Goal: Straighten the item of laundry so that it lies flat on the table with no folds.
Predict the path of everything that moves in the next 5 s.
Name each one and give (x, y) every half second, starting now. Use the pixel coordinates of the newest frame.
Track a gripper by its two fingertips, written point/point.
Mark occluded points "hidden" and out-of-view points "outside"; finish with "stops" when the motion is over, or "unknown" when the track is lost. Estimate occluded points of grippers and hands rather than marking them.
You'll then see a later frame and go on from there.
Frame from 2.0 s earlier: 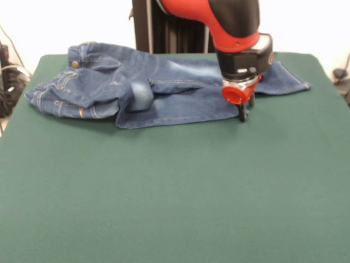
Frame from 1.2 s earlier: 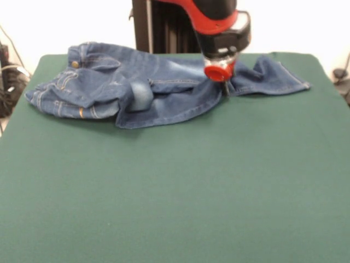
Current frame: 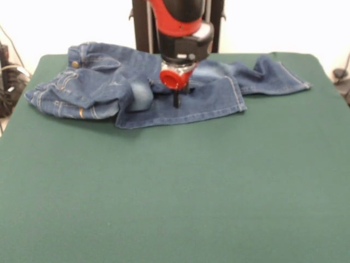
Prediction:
gripper: (177, 99)/(184, 88) (178, 104)/(185, 93) (209, 85)/(214, 73) (200, 79)/(203, 67) (174, 92)/(176, 81) (177, 99)/(178, 87) (188, 105)/(188, 94) (187, 109)/(186, 97) (188, 112)/(187, 100) (198, 114)/(196, 103) (201, 116)/(199, 105)

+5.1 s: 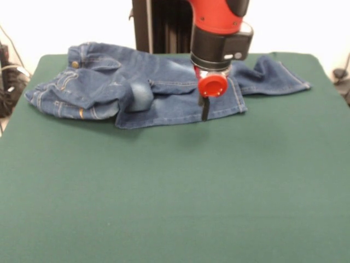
gripper: (202, 116)/(199, 105) (204, 117)/(201, 105) (214, 117)/(211, 106) (230, 117)/(225, 106) (231, 124)/(225, 113) (232, 122)/(225, 112) (231, 122)/(225, 112) (227, 119)/(224, 113) (223, 115)/(223, 115) (223, 114)/(223, 114) (220, 109)/(220, 109)

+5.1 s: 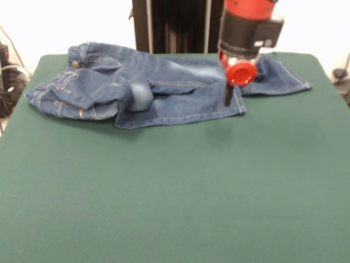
gripper: (224, 103)/(224, 103) (245, 85)/(245, 85) (251, 106)/(248, 96) (252, 108)/(249, 97) (246, 88)/(243, 78) (226, 78)/(224, 68) (220, 90)/(217, 80) (218, 95)/(216, 85) (218, 91)/(216, 81) (219, 78)/(217, 69) (210, 102)/(209, 92)

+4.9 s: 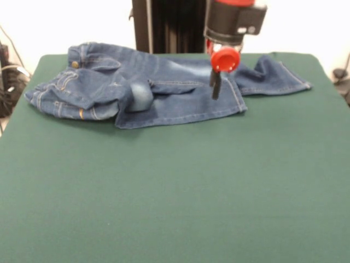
blue jeans: (155, 88) (155, 88) (155, 88) (156, 89) (157, 89) (158, 90) (162, 93) (167, 101) (173, 110) (175, 116) (181, 126)
gripper: (211, 98)/(209, 89) (208, 116)/(206, 105) (215, 118)/(213, 107) (228, 117)/(228, 117) (226, 118)/(226, 118) (230, 118)/(230, 118) (256, 105)/(256, 105) (279, 127)/(279, 127) (288, 175)/(288, 175) (287, 197)/(287, 197) (308, 221)/(308, 221)

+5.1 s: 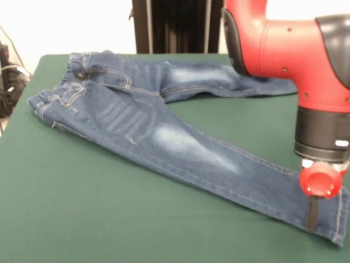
blue jeans: (183, 129) (189, 135) stops
gripper: (310, 225)/(310, 225) (327, 241)/(327, 241) (341, 246)/(336, 232) (332, 209)/(332, 197) (323, 149)/(328, 140) outside outside (337, 92)/(342, 82) (291, 83)/(299, 74) (275, 76)/(283, 67) (294, 70)/(300, 61)

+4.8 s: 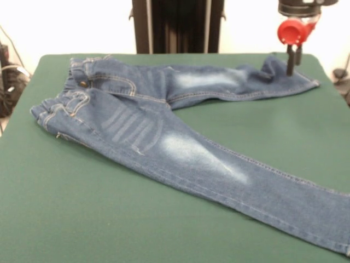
gripper: (288, 71)/(295, 63) (300, 66)/(304, 57) (301, 65)/(305, 56) (298, 65)/(303, 56) (292, 67)/(297, 58) (293, 67)/(299, 58) (293, 67)/(299, 58) (294, 66)/(299, 58) (296, 68)/(301, 59) stops

